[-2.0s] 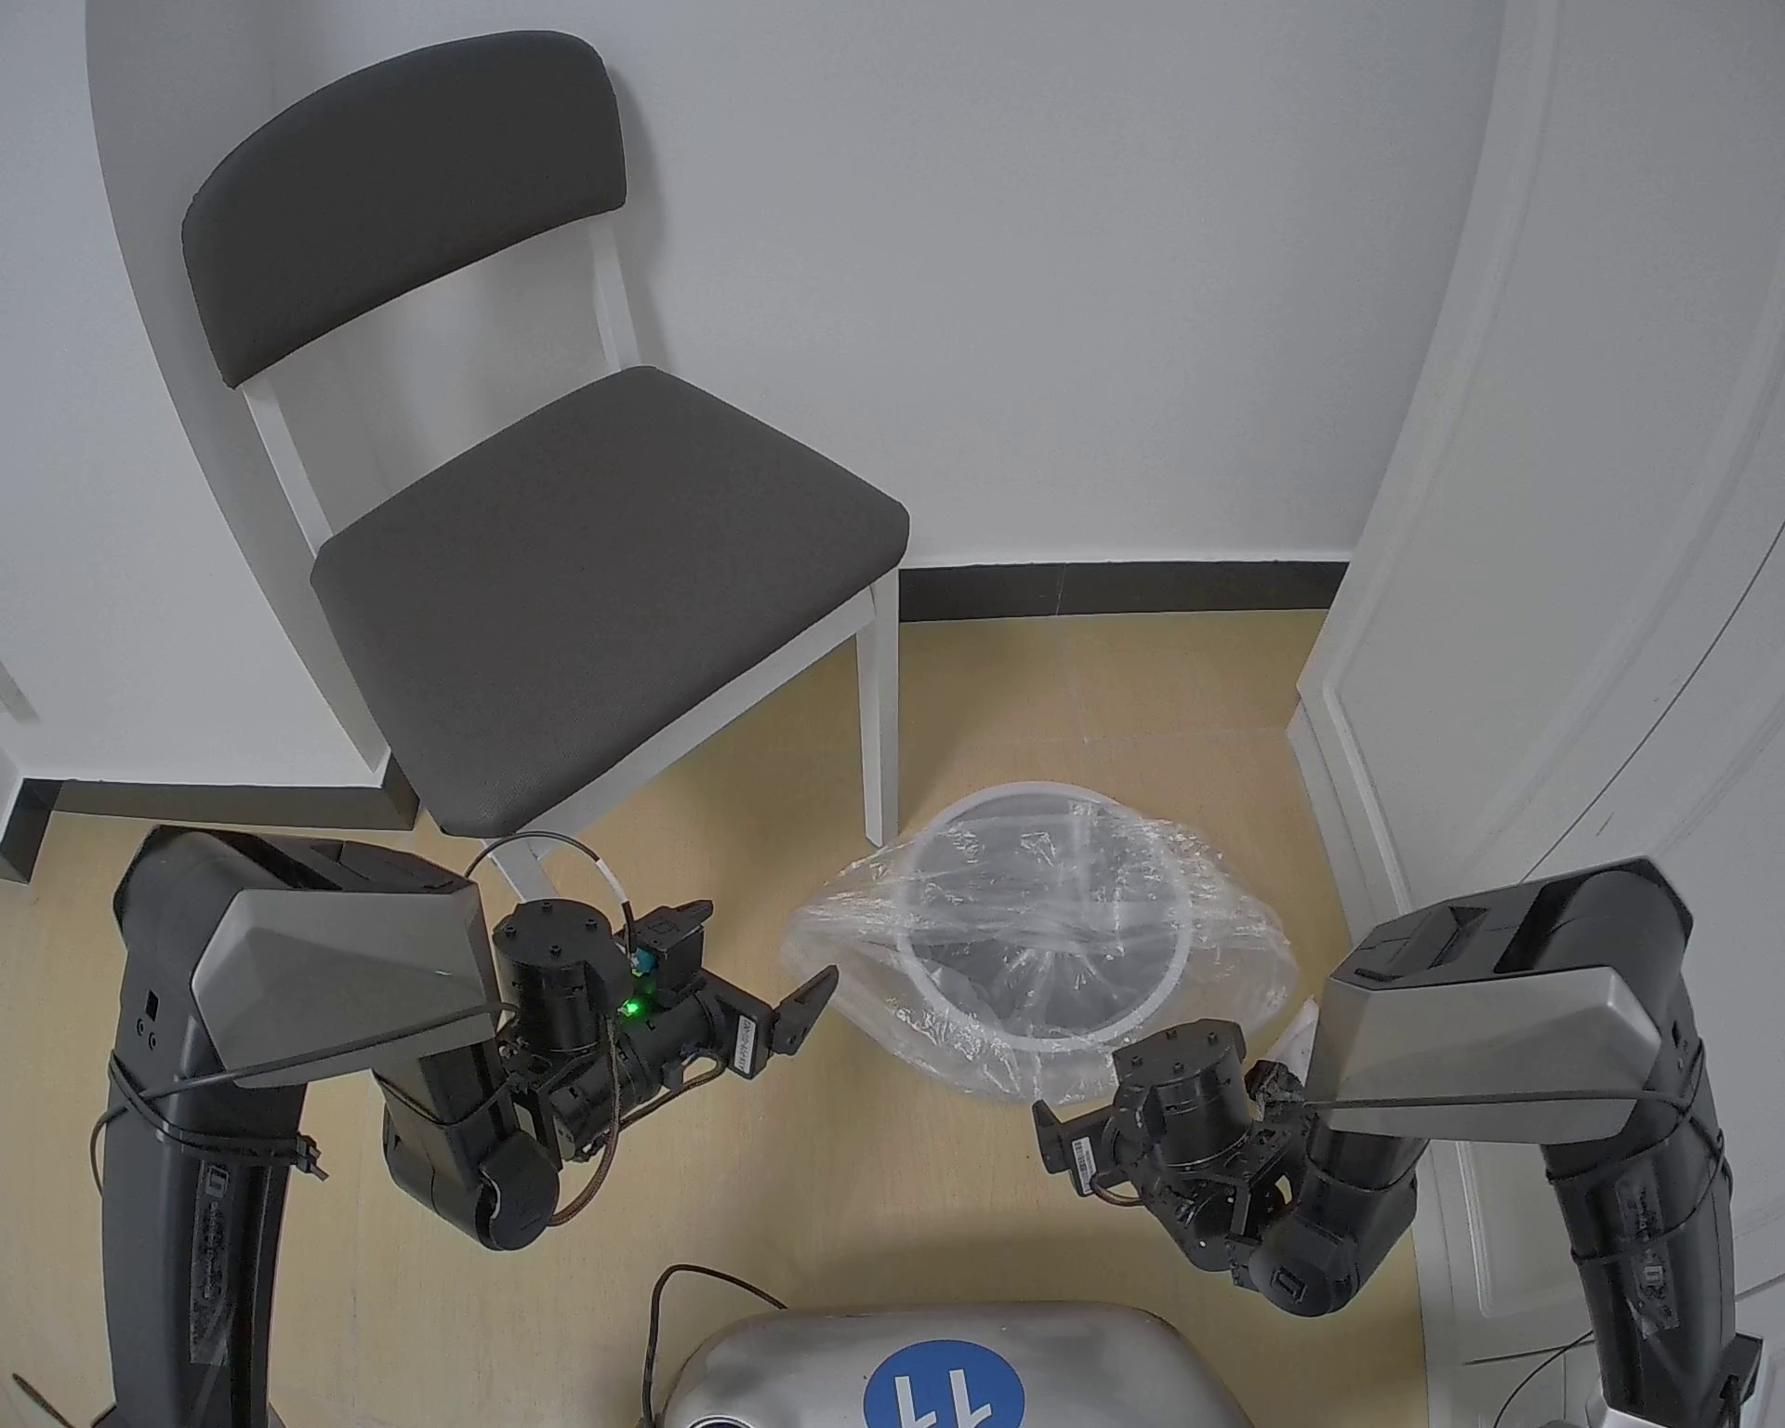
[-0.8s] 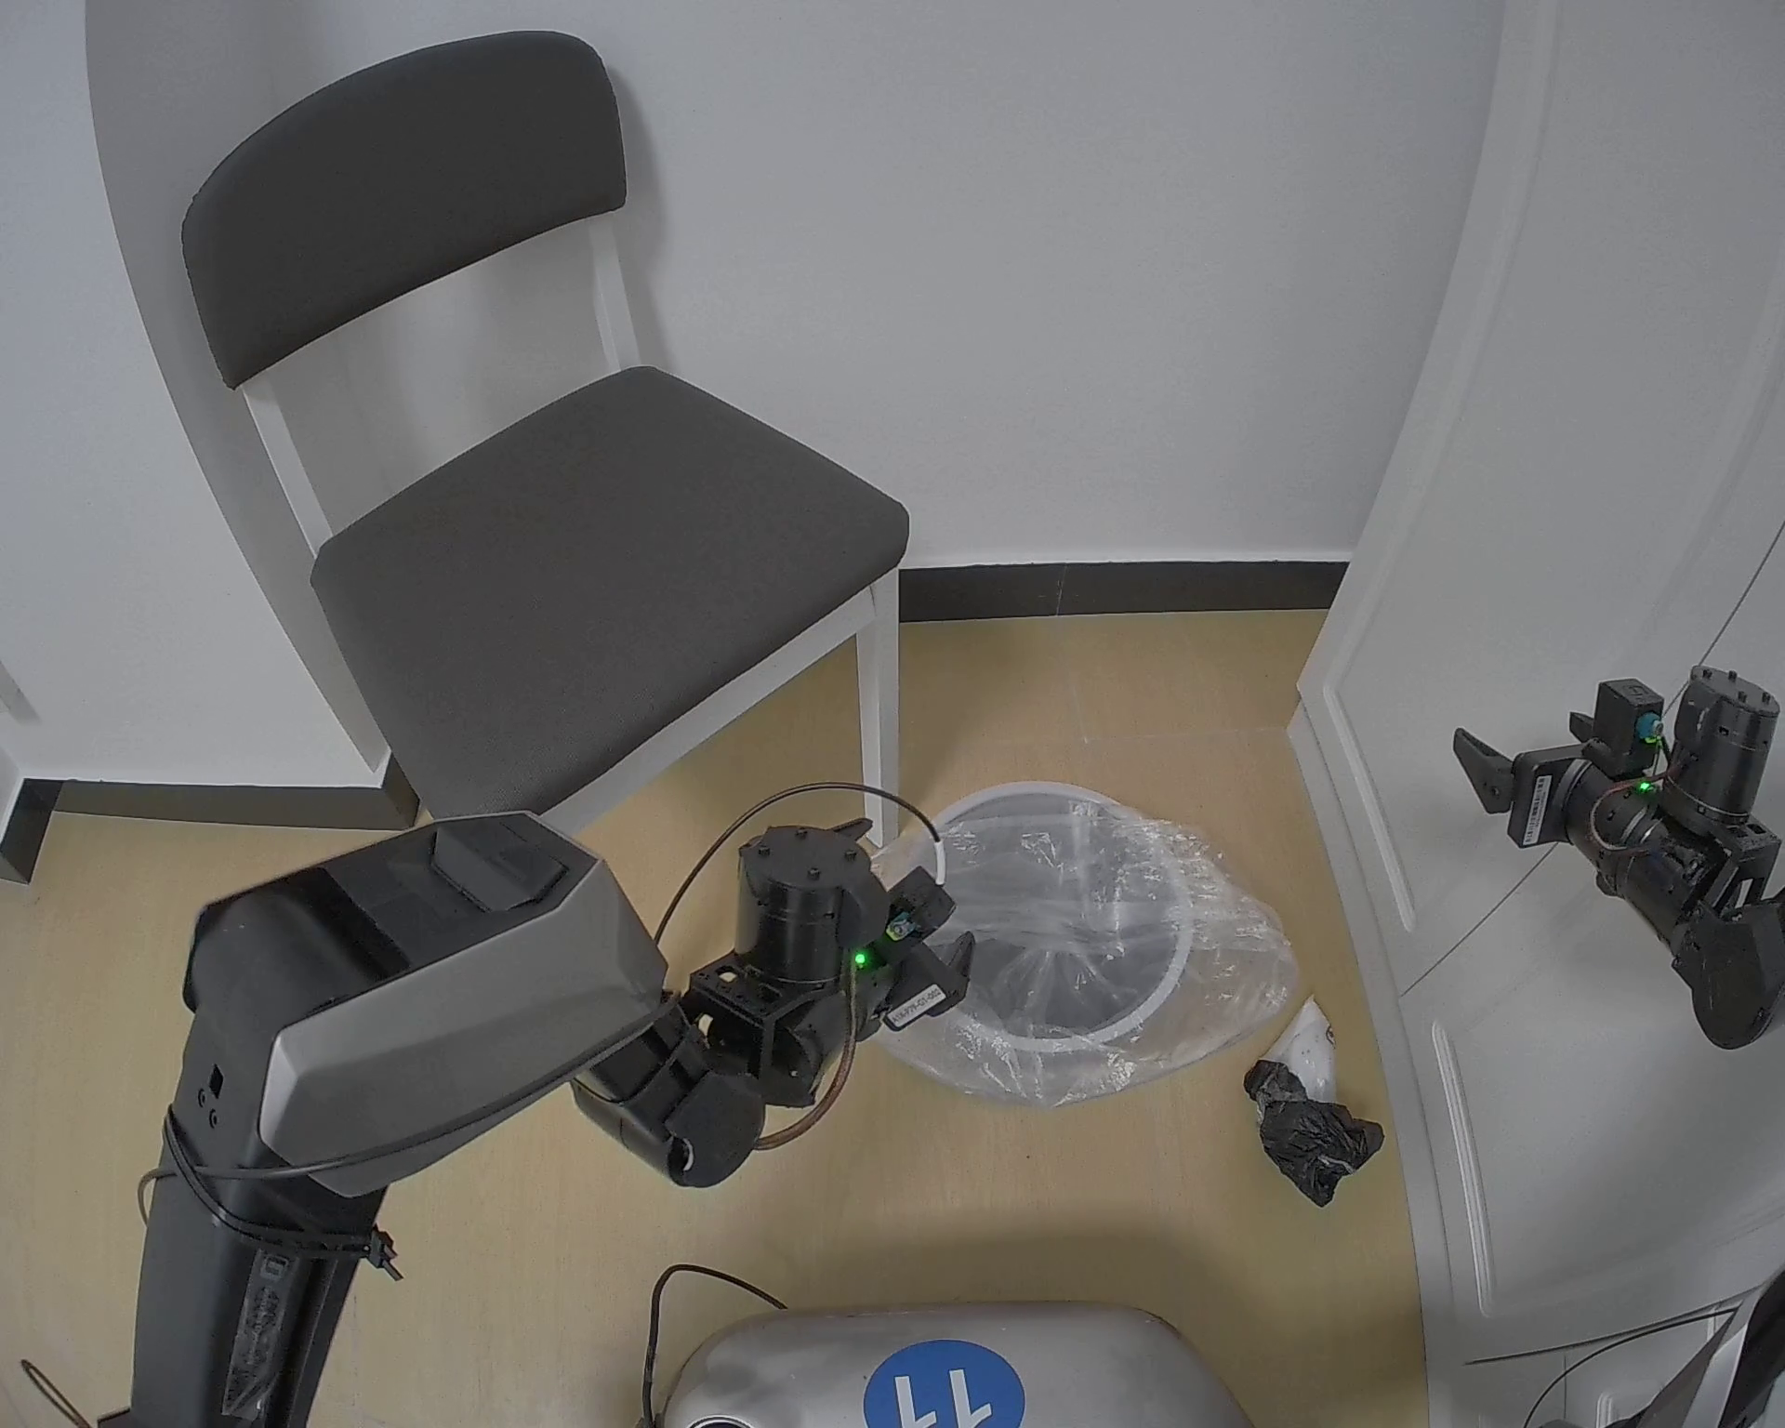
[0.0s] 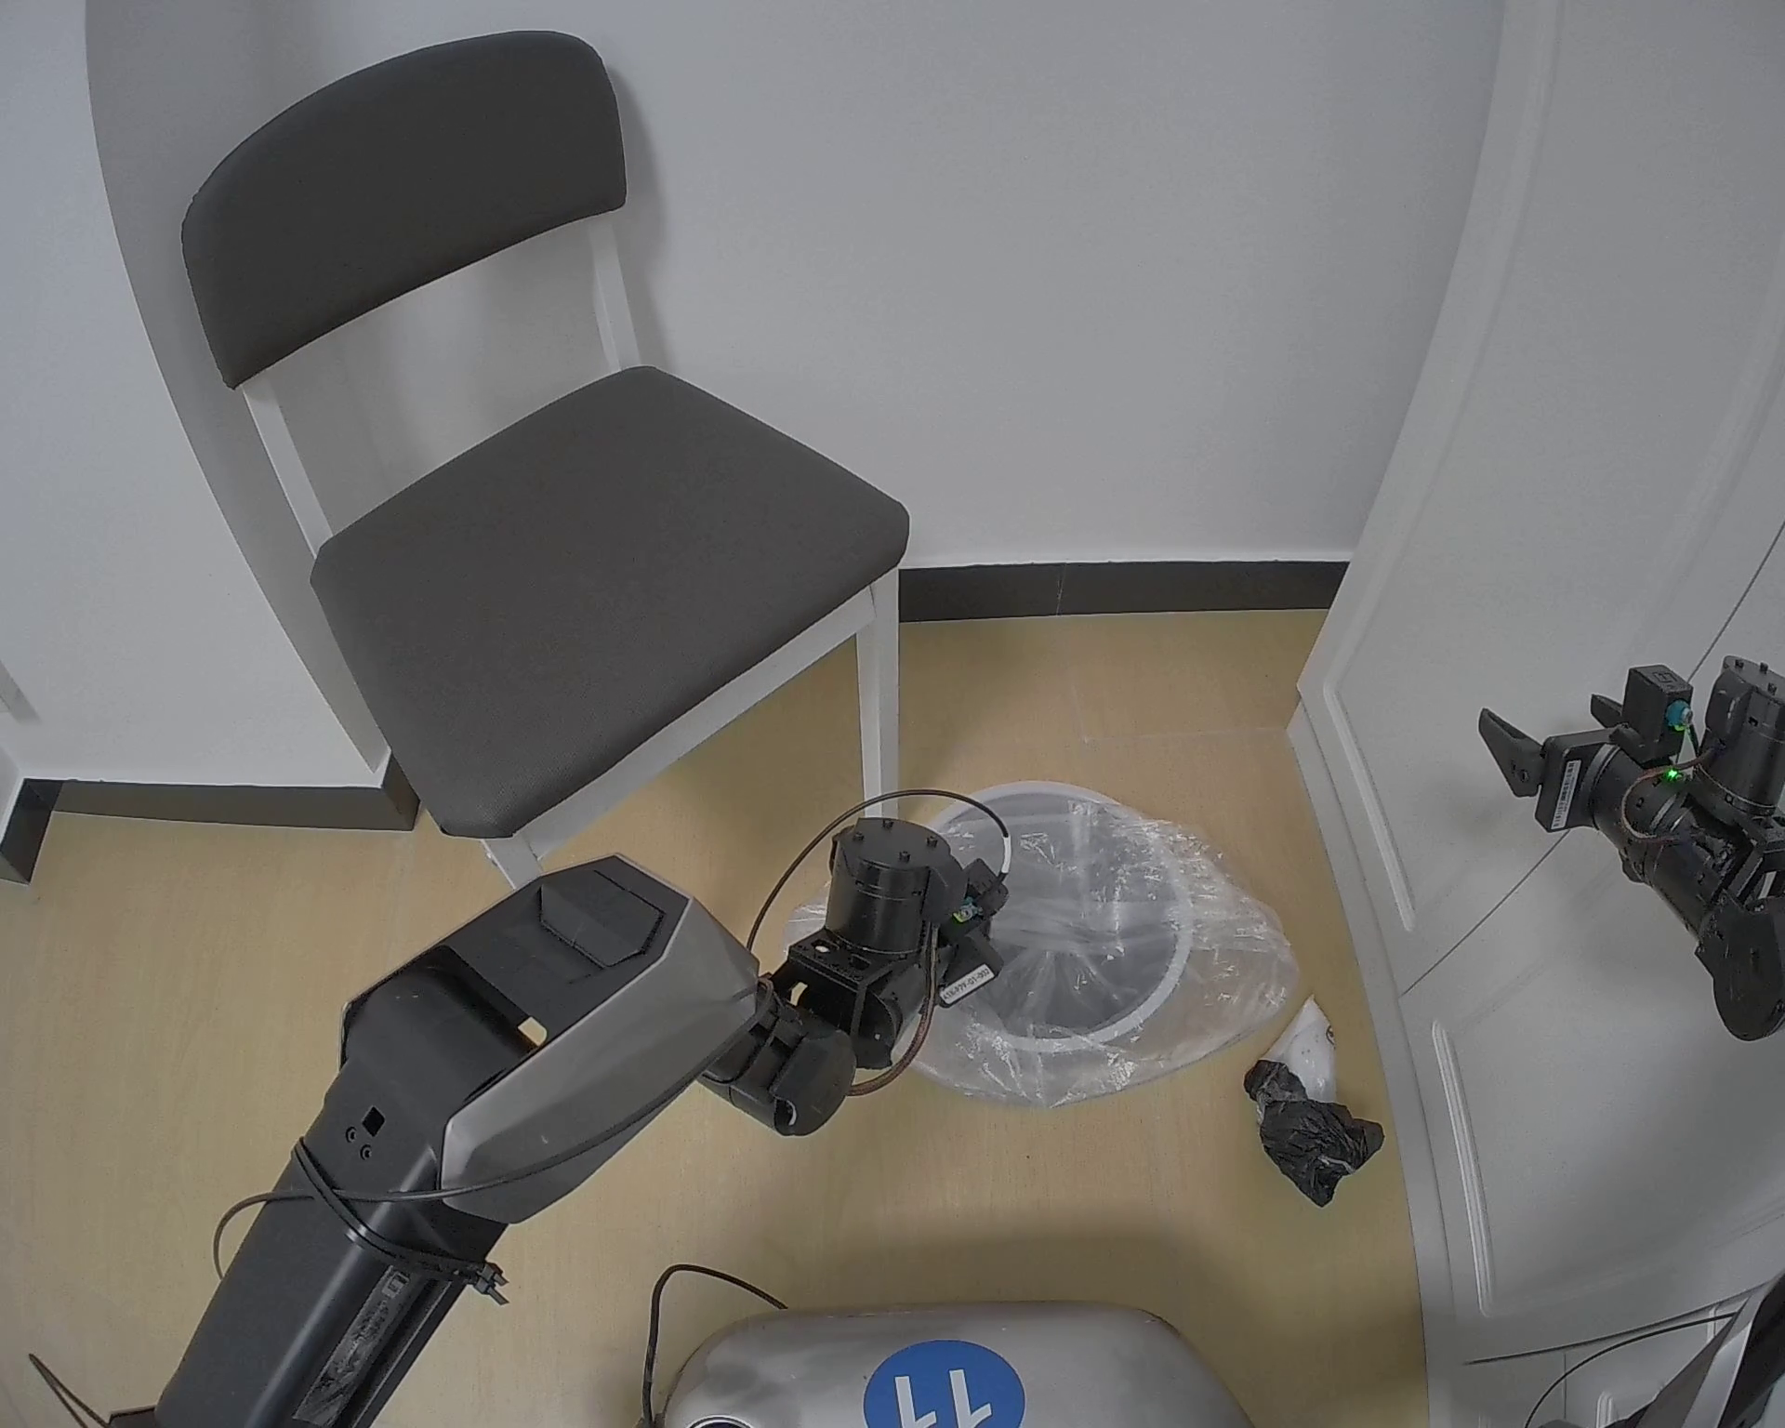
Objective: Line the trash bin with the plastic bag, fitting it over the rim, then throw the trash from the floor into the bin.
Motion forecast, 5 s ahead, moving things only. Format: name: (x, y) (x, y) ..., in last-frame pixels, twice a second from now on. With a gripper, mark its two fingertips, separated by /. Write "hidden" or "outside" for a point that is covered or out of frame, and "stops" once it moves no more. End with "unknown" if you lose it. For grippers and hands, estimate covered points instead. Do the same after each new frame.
clear plastic bag: (1043, 948) (1043, 948) (1043, 948) (1043, 948) (1052, 939) (1057, 926) (1055, 915) stops
robot's left gripper: (930, 853)/(978, 909) (947, 768)/(953, 772) (918, 827)/(1018, 916) (912, 829)/(998, 923) (963, 845)/(968, 850) (970, 774)/(976, 778) (956, 703)/(963, 706) (904, 682)/(1008, 723) (891, 709)/(1011, 764) (872, 715)/(995, 775) (857, 723)/(995, 789)
robot's right gripper: (1489, 719)/(1594, 705) (1475, 728)/(1580, 713) (1467, 739)/(1573, 722) (1464, 745)/(1570, 728) (1457, 756)/(1562, 738) (1430, 781)/(1536, 756) (1412, 789)/(1519, 762) (1383, 786)/(1492, 757) (1278, 858)/(1396, 811) (1112, 1031)/(1230, 950) (1069, 924)/(1177, 837)

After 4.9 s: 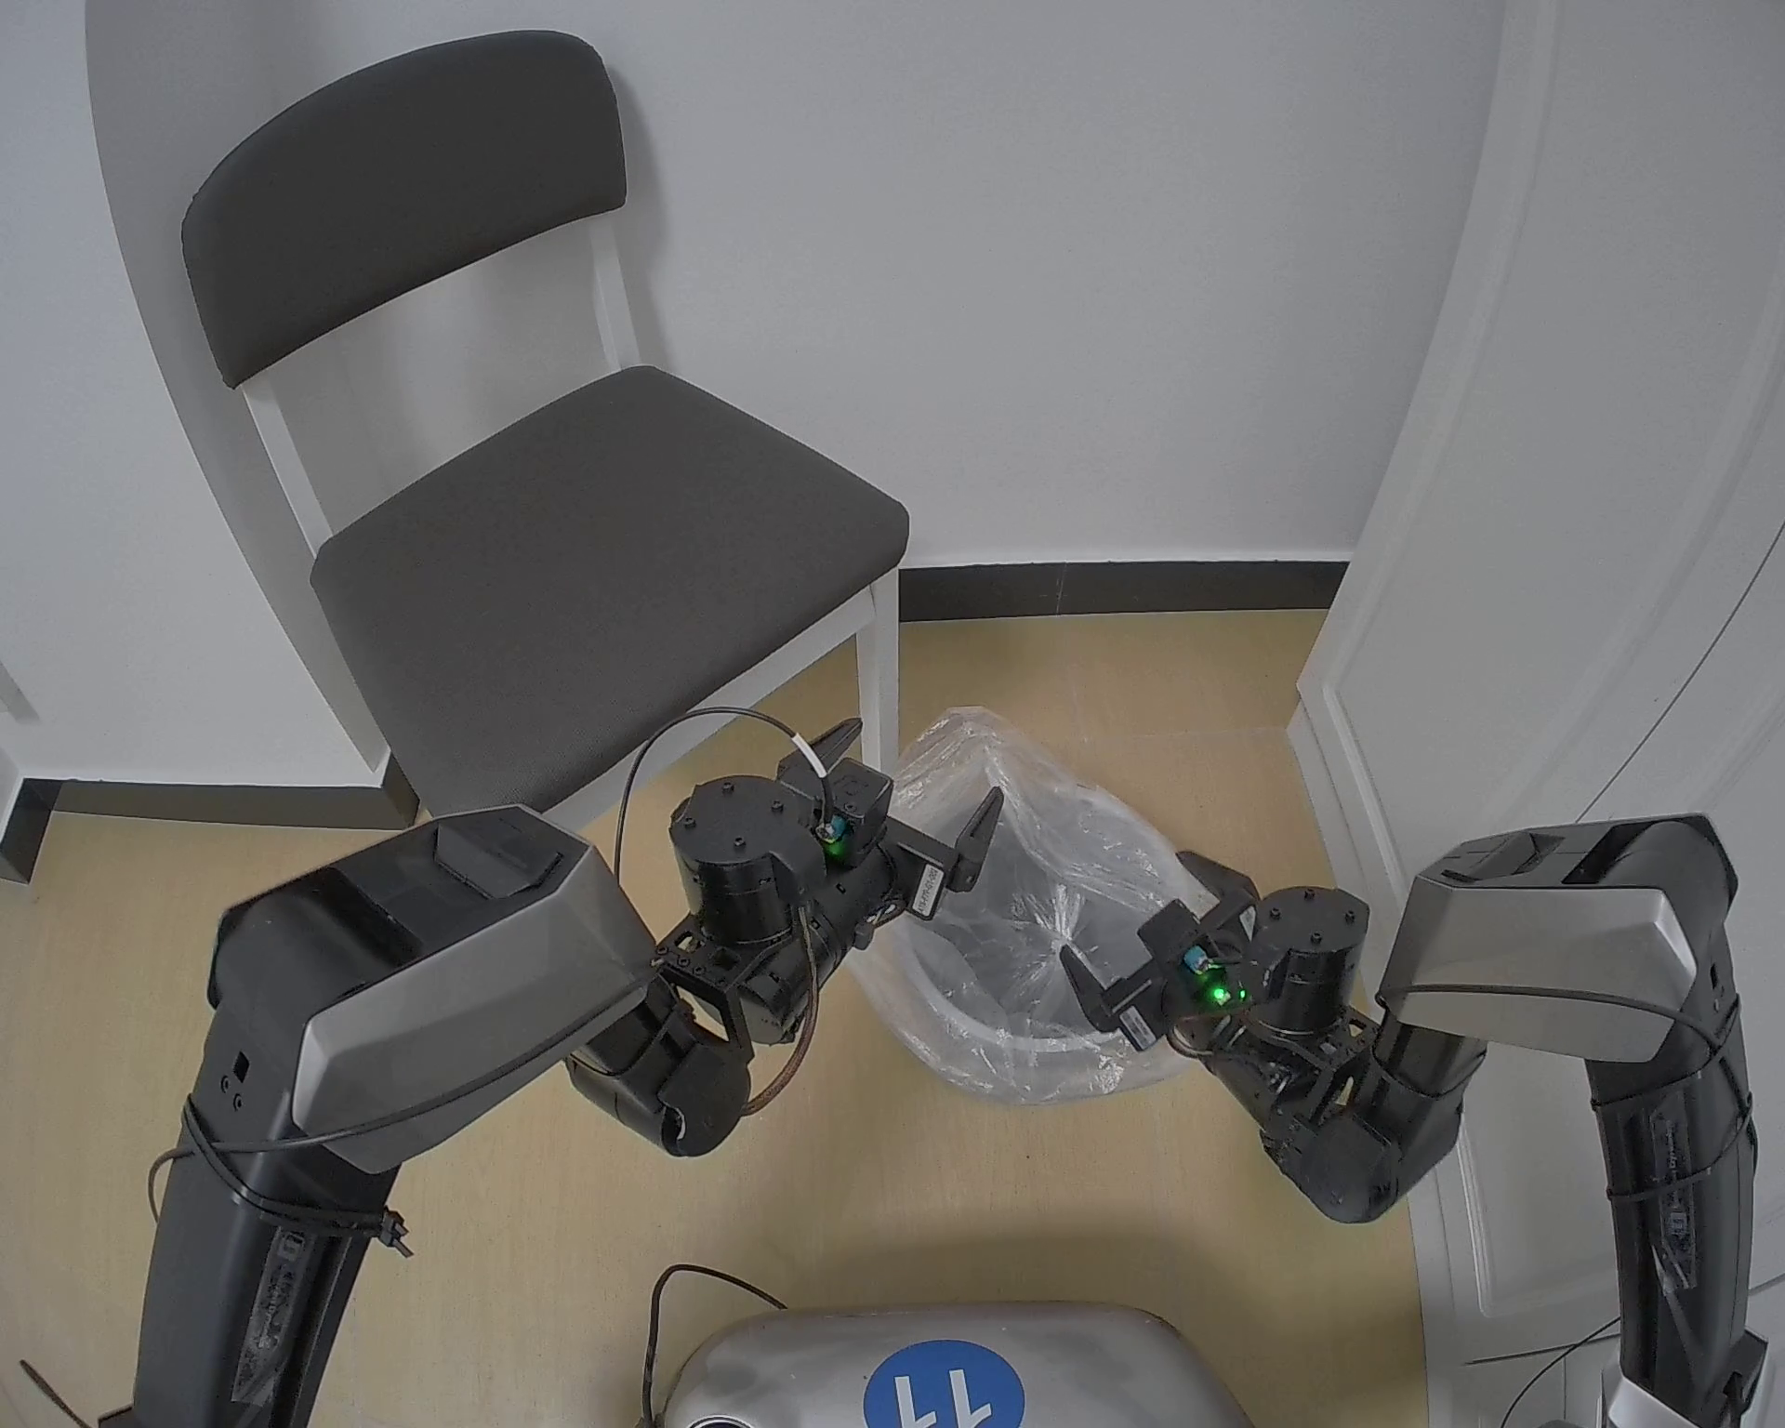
robot's left gripper: (856, 733)/(990, 798) (846, 738)/(995, 804) (841, 774)/(993, 835) (830, 824)/(980, 885) (827, 804)/(976, 861) (837, 810)/(982, 858) (846, 831)/(988, 877) (840, 868)/(974, 908) (769, 853)/(896, 894) (718, 820)/(843, 846) (699, 794)/(823, 808)
robot's right gripper: (1072, 950)/(1181, 861) (1086, 903)/(1190, 826) (1134, 851)/(1157, 836) (1166, 767)/(1172, 765) (1176, 712)/(1181, 711) (1186, 671)/(1202, 670) (1124, 746)/(1235, 735) (1166, 726)/(1280, 716) (1169, 738)/(1282, 726) (1166, 755)/(1278, 738) (1168, 703)/(1278, 698)

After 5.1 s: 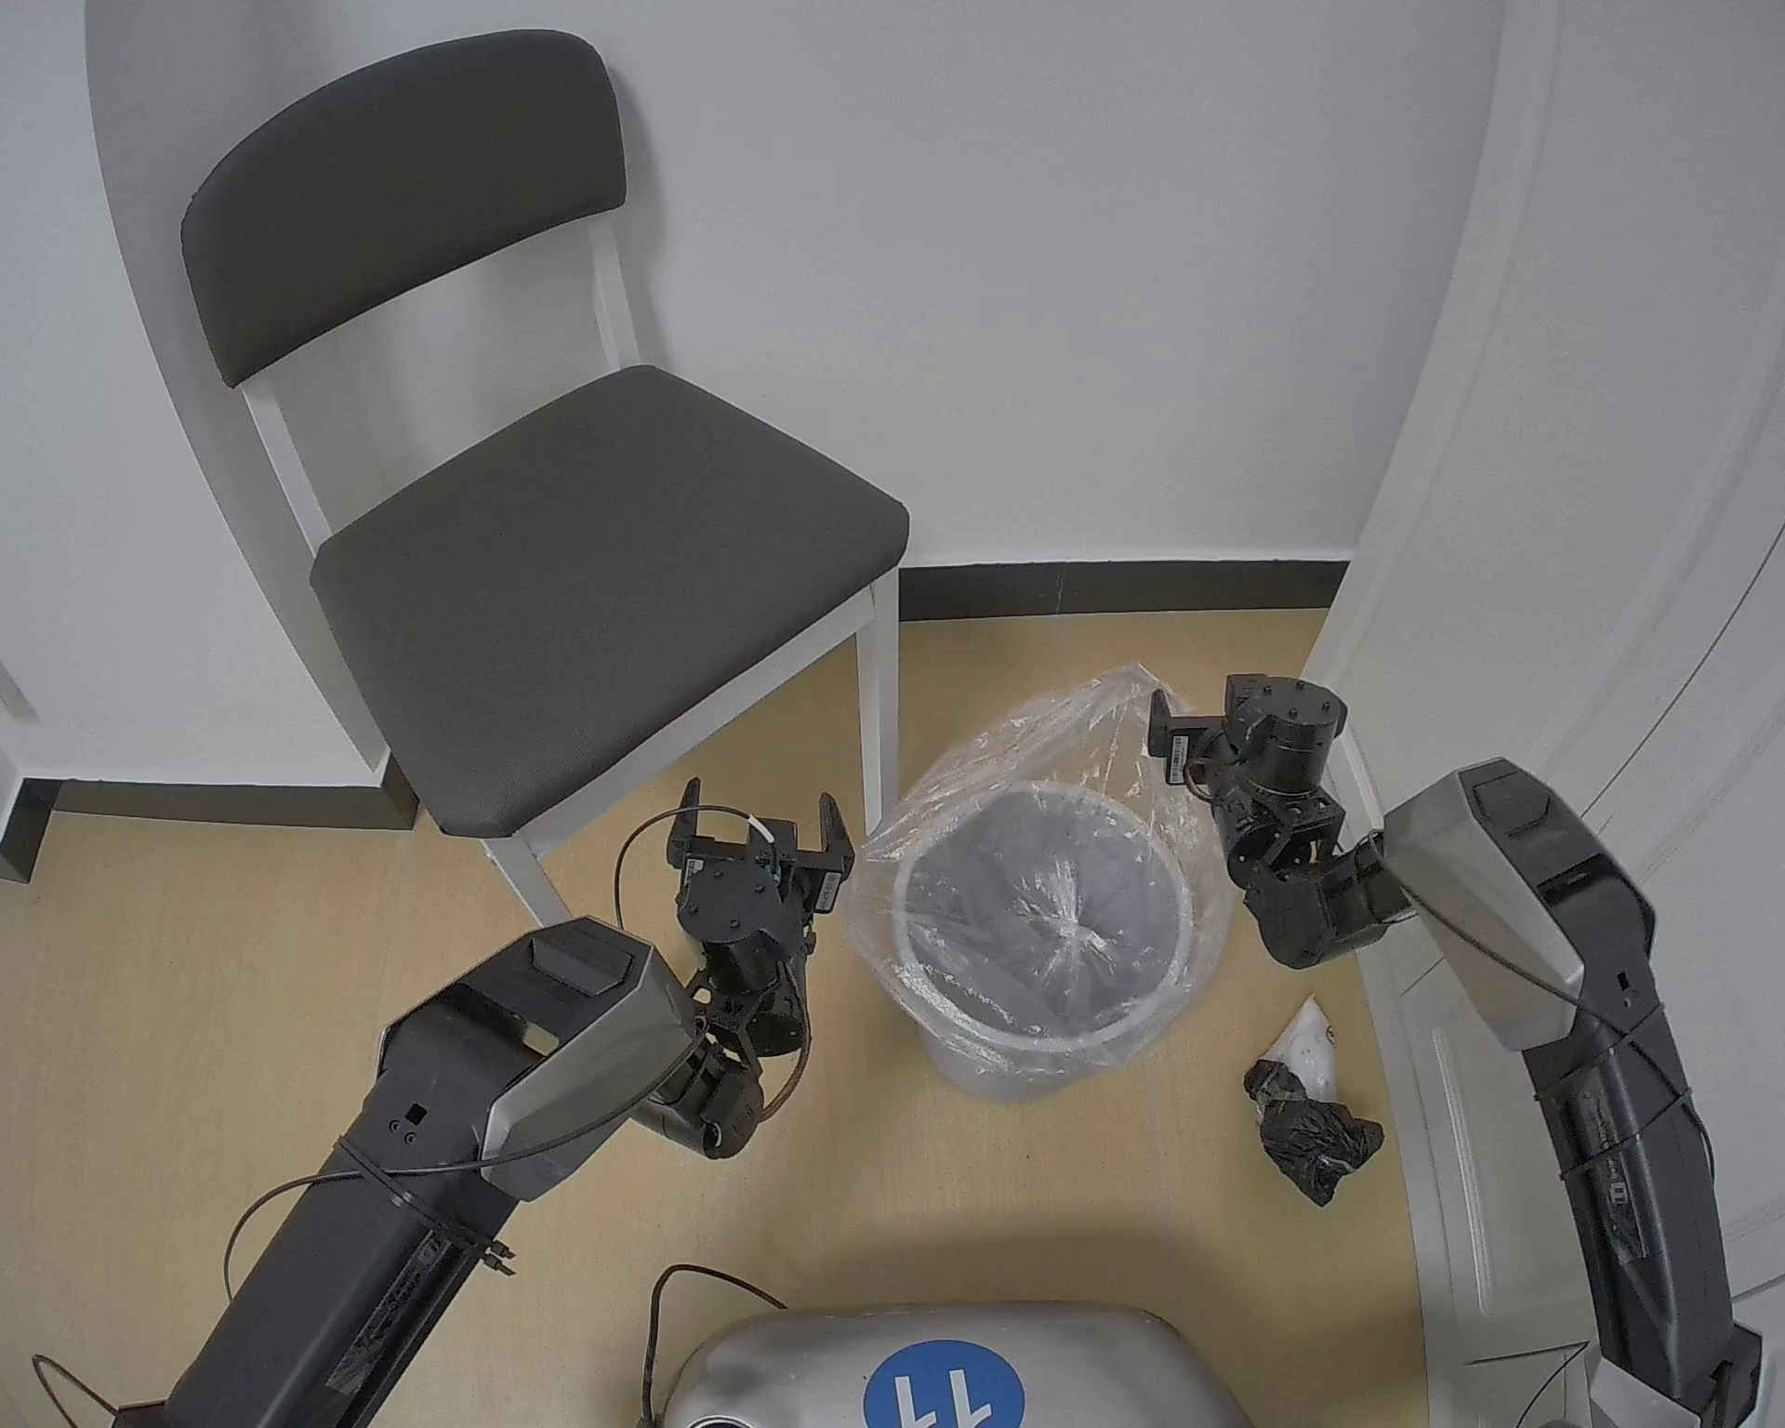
clear plastic bag: (1046, 884) (1038, 895) (1038, 921) (1029, 955) (1017, 970) (1007, 969) (997, 968) (986, 971) (982, 987) (987, 1007) (985, 1021)
gray round trash bin: (1040, 937) (1040, 937) (1028, 959) (1003, 995) (988, 1012) stops
robot's left gripper: (697, 791)/(821, 804) (692, 783)/(816, 789) (752, 804)/(885, 815) (793, 825)/(931, 846) (832, 925)/(962, 979) (752, 877)/(879, 915) (720, 866)/(844, 897) (691, 853)/(811, 876) (685, 877)/(802, 898) (678, 897)/(795, 921) (675, 901)/(793, 926)
robot's right gripper: (1161, 696)/(1271, 693) (1127, 761)/(1232, 758) (1133, 783)/(1239, 778) (1129, 833)/(1238, 811) (1133, 794)/(1245, 775) (1117, 803)/(1231, 782) (1114, 797)/(1228, 776) (1096, 792)/(1207, 775) (1092, 834)/(1200, 815) (1111, 860)/(1215, 841) (1102, 895)/(1204, 879)

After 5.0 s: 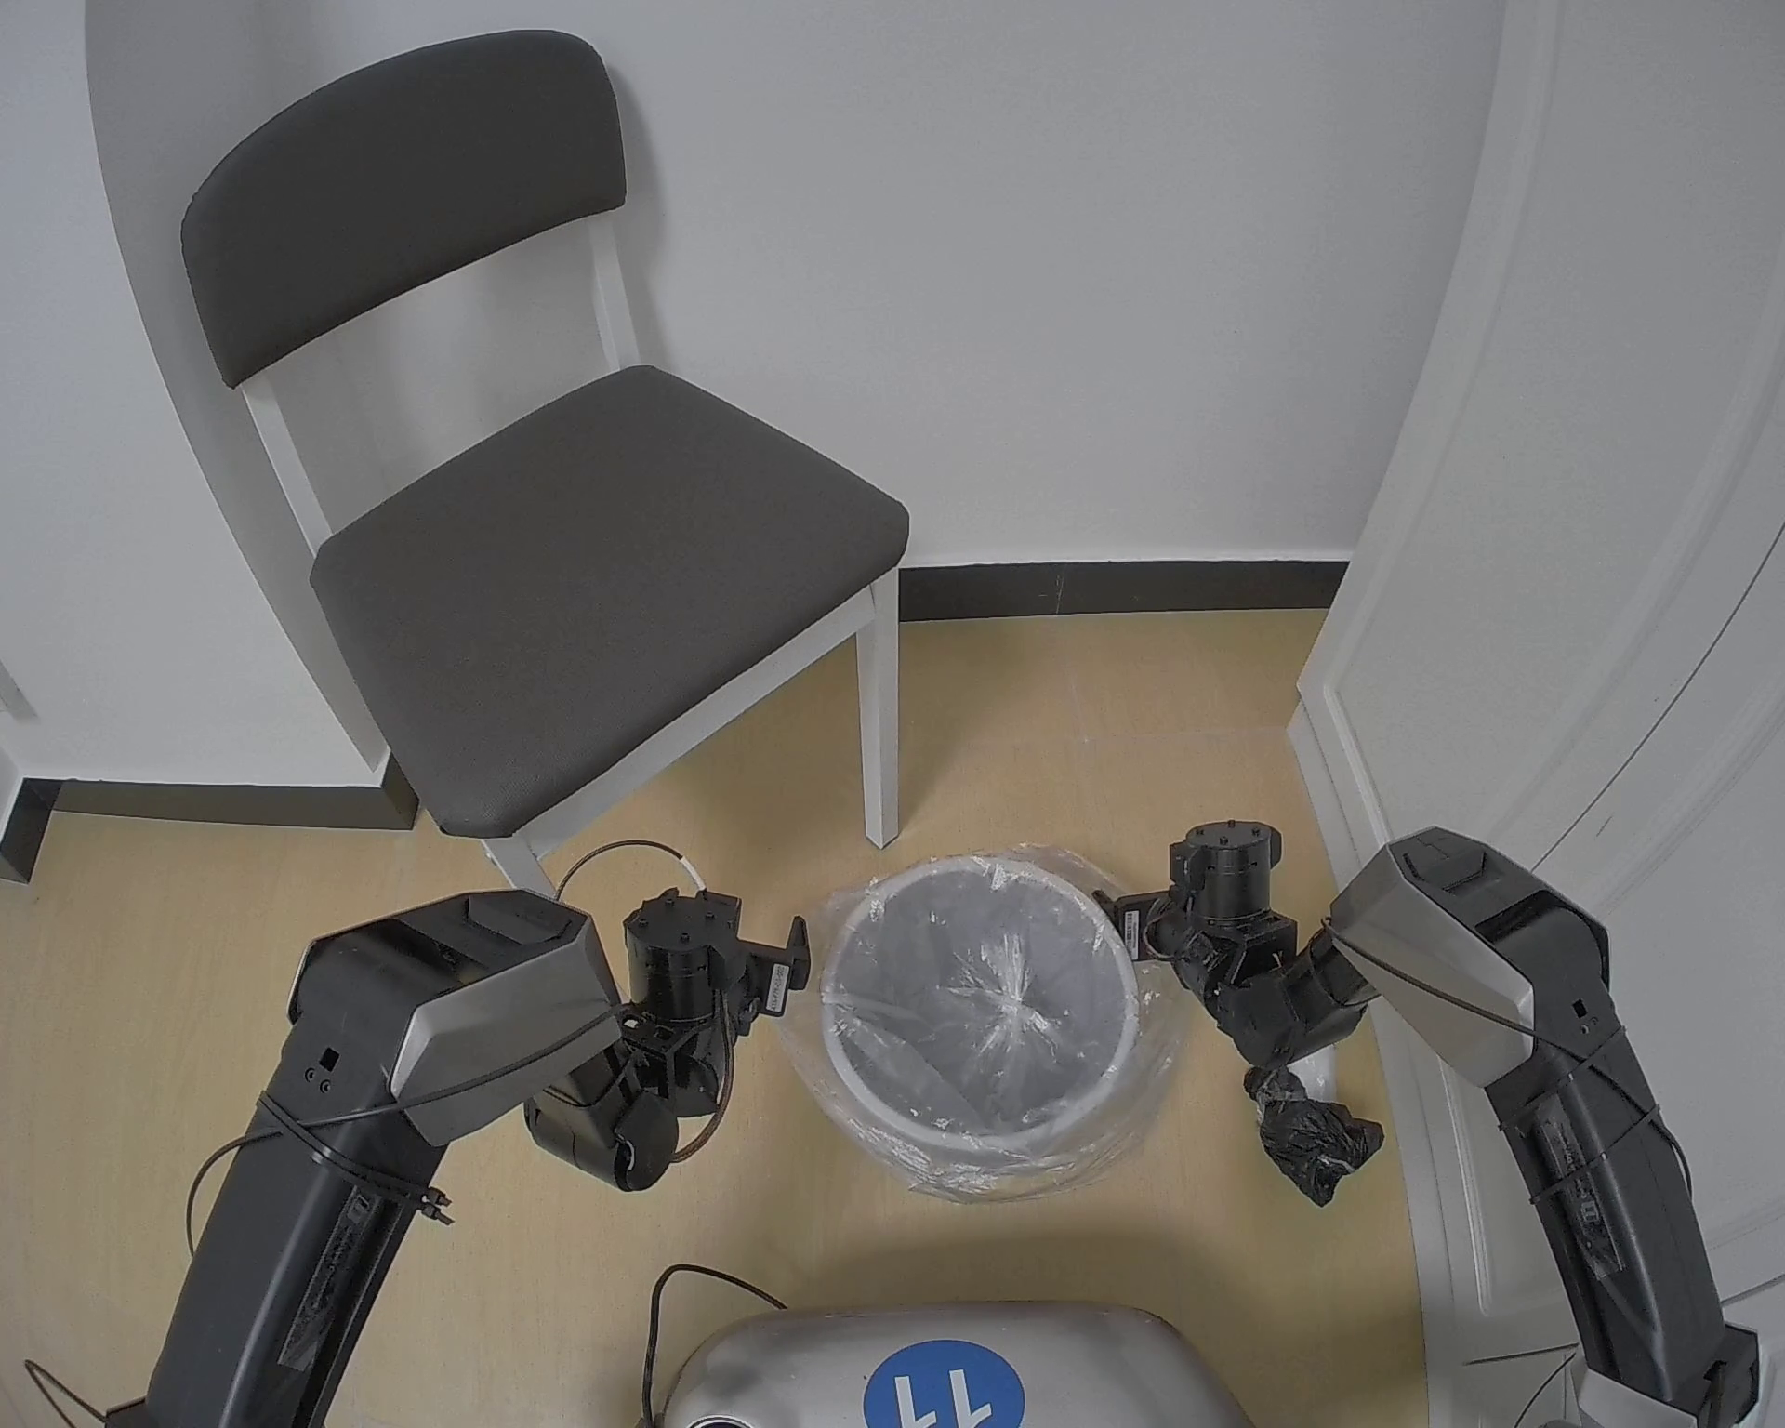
robot's right gripper: (1102, 895)/(1204, 879) (1107, 916)/(1209, 899) (1129, 898)/(1235, 875) (1156, 915)/(1257, 878) (1178, 1012)/(1266, 954) (1160, 966)/(1250, 917) (1105, 942)/(1193, 897) (1098, 889)/(1192, 872) (1208, 853)/(1306, 834) (1101, 950)/(1207, 879) (979, 1164)/(1065, 1055)

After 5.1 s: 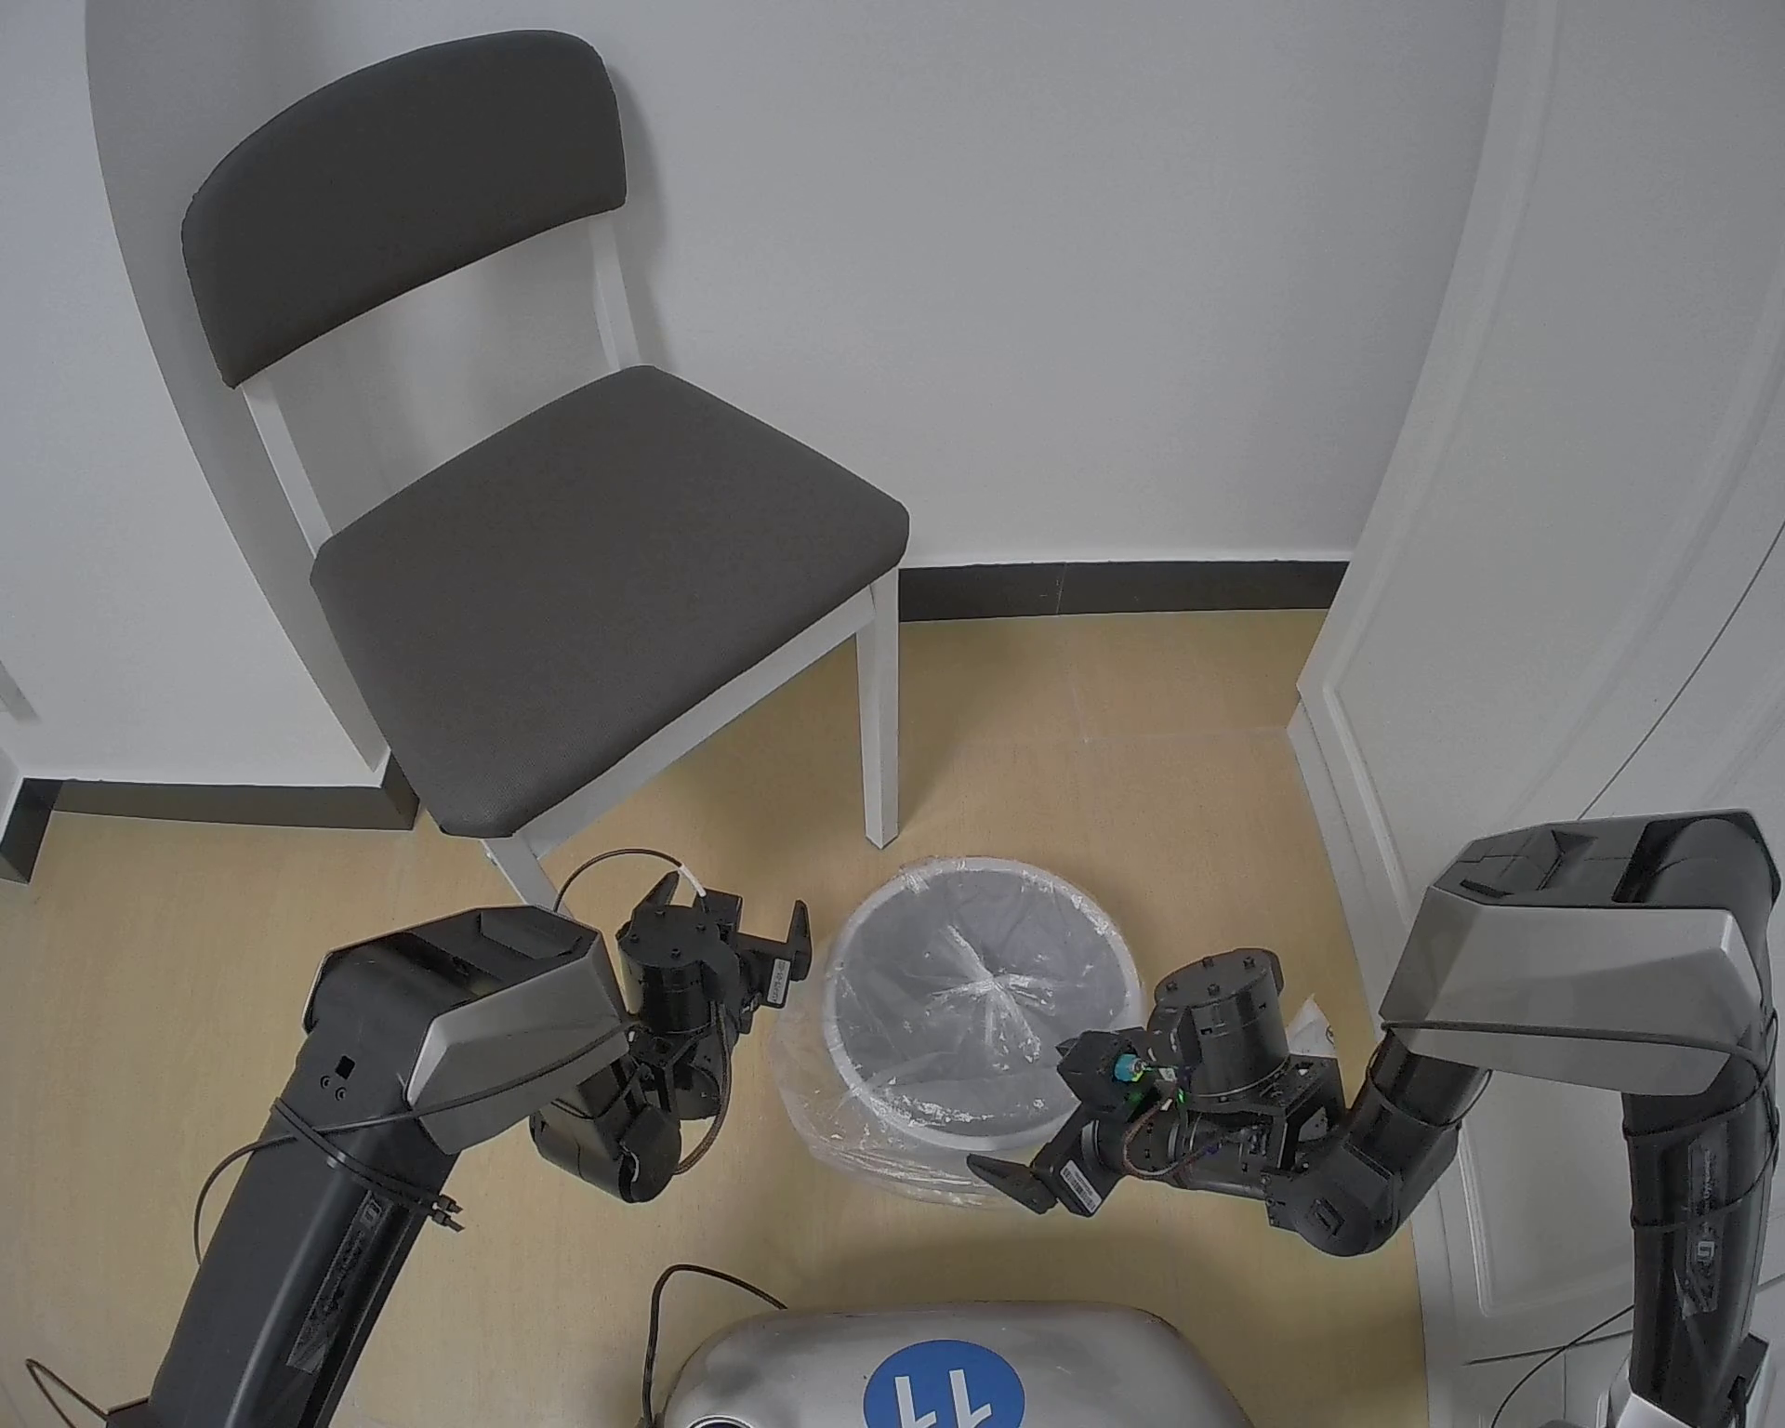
clear plastic bag: (962, 1032) (962, 1032) (966, 1036) (970, 1044) (968, 1049) (973, 1004) (985, 960) (994, 955) (1002, 949) stops
gray round trash bin: (982, 1012) (982, 1012) (982, 1012) (982, 1012) (982, 1007) (986, 975) (992, 936) stops
robot's right gripper: (977, 1158)/(1063, 1051) (960, 1131)/(1042, 1035) (1007, 1092)/(1019, 1078) (1025, 1125)/(1029, 1120) (998, 1206)/(1001, 1201) (1022, 1092)/(1027, 1087) (1107, 1012)/(1112, 1008) (1138, 1015)/(1143, 1011) (1106, 1054)/(1146, 1009) (1169, 1019)/(1241, 920) (1201, 934)/(1283, 854)

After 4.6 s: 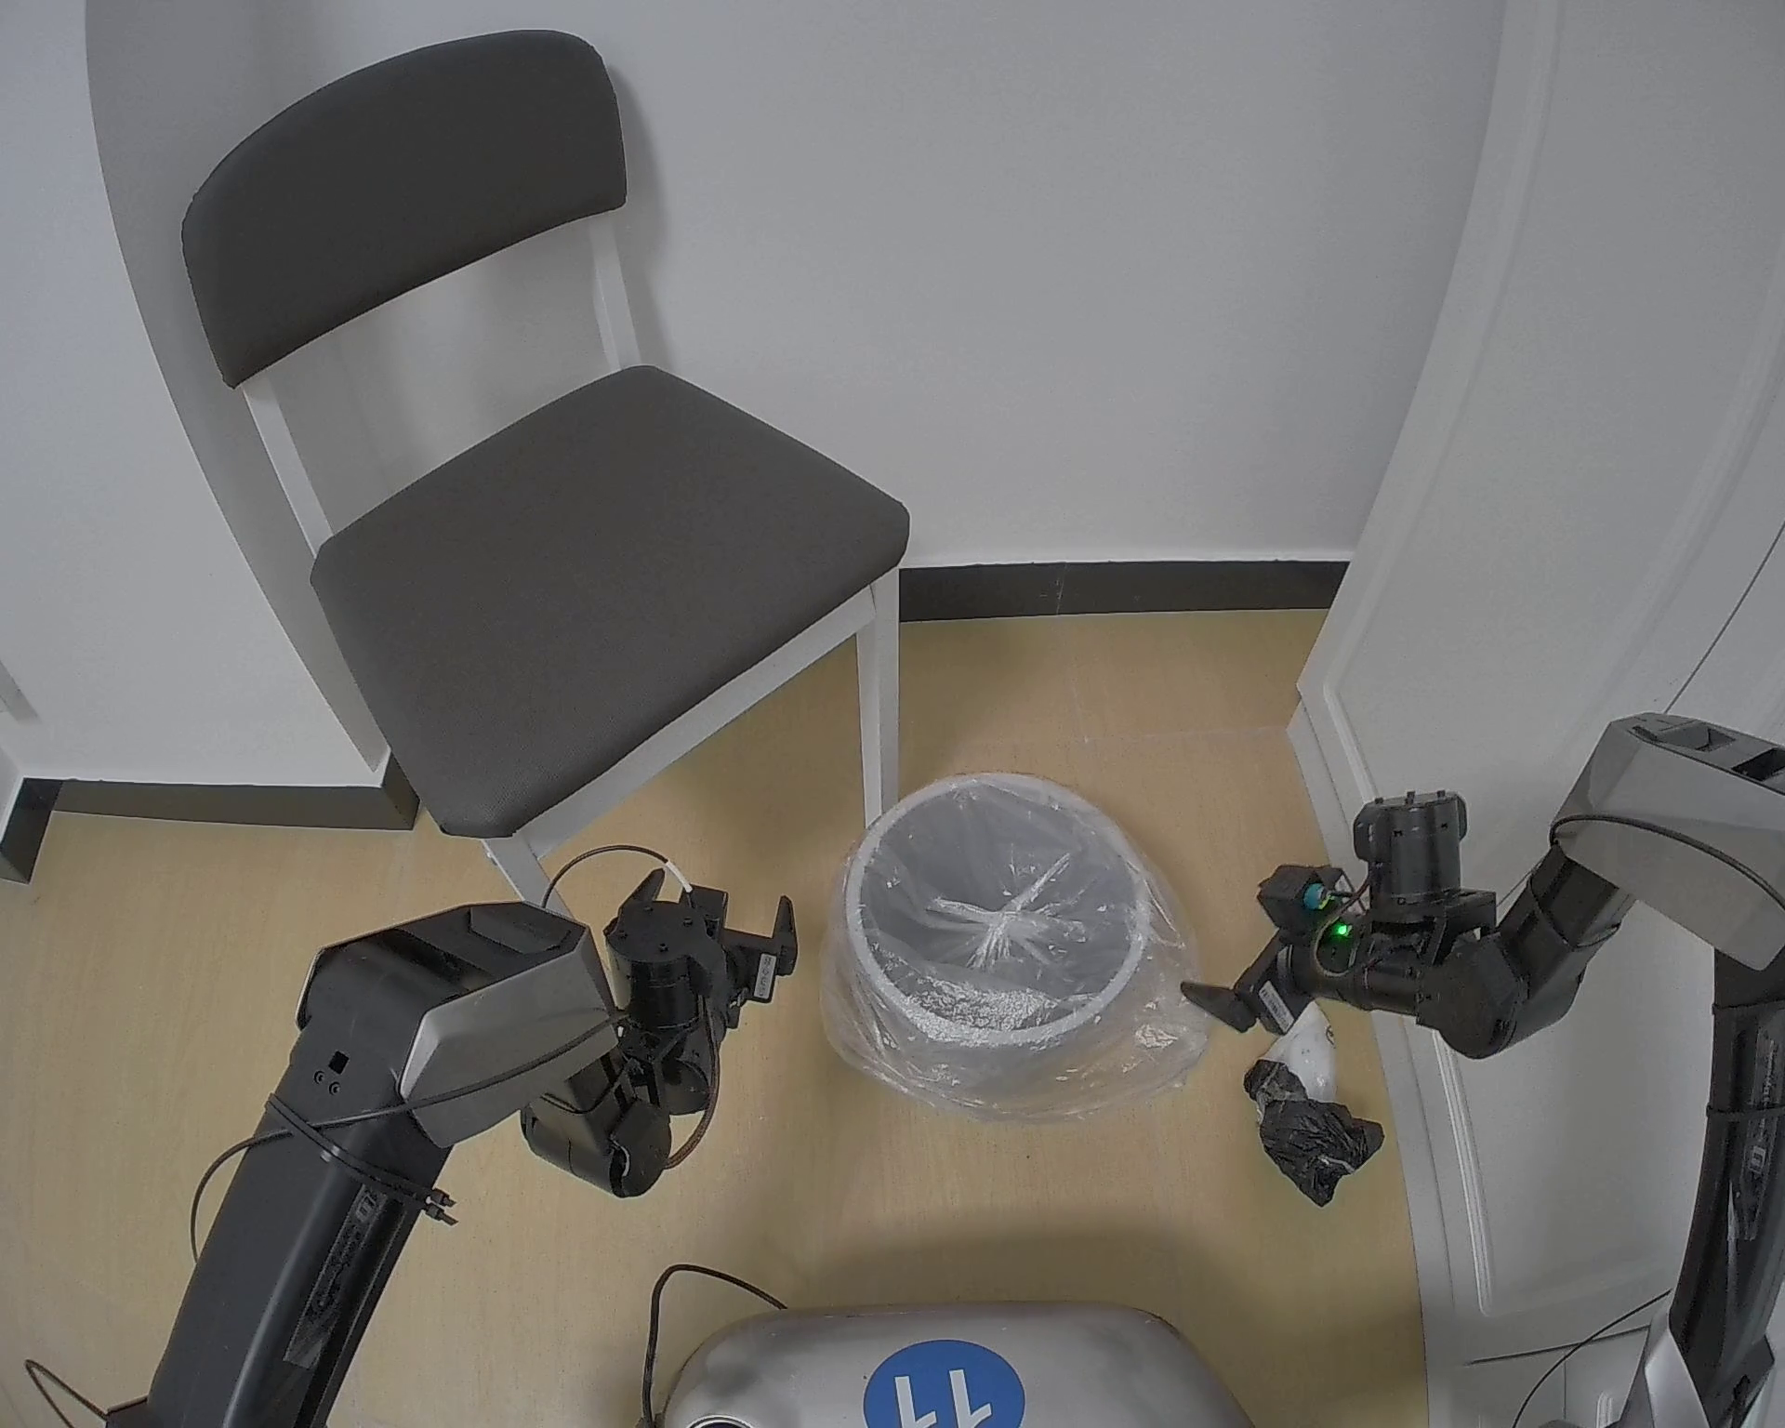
clear plastic bag: (1012, 951) (1012, 951) (1012, 951) (1012, 951) (1002, 954) (989, 959) stops
robot's right gripper: (1190, 989)/(1265, 893) (1191, 936)/(1274, 858) (1171, 897)/(1261, 818) (1129, 868)/(1228, 802) (1153, 847)/(1252, 788) (1163, 859)/(1258, 802) (1124, 899)/(1221, 857) (1159, 879)/(1258, 830) (1077, 837)/(1188, 777) (1009, 796)/(1033, 780) (972, 921)/(977, 917)

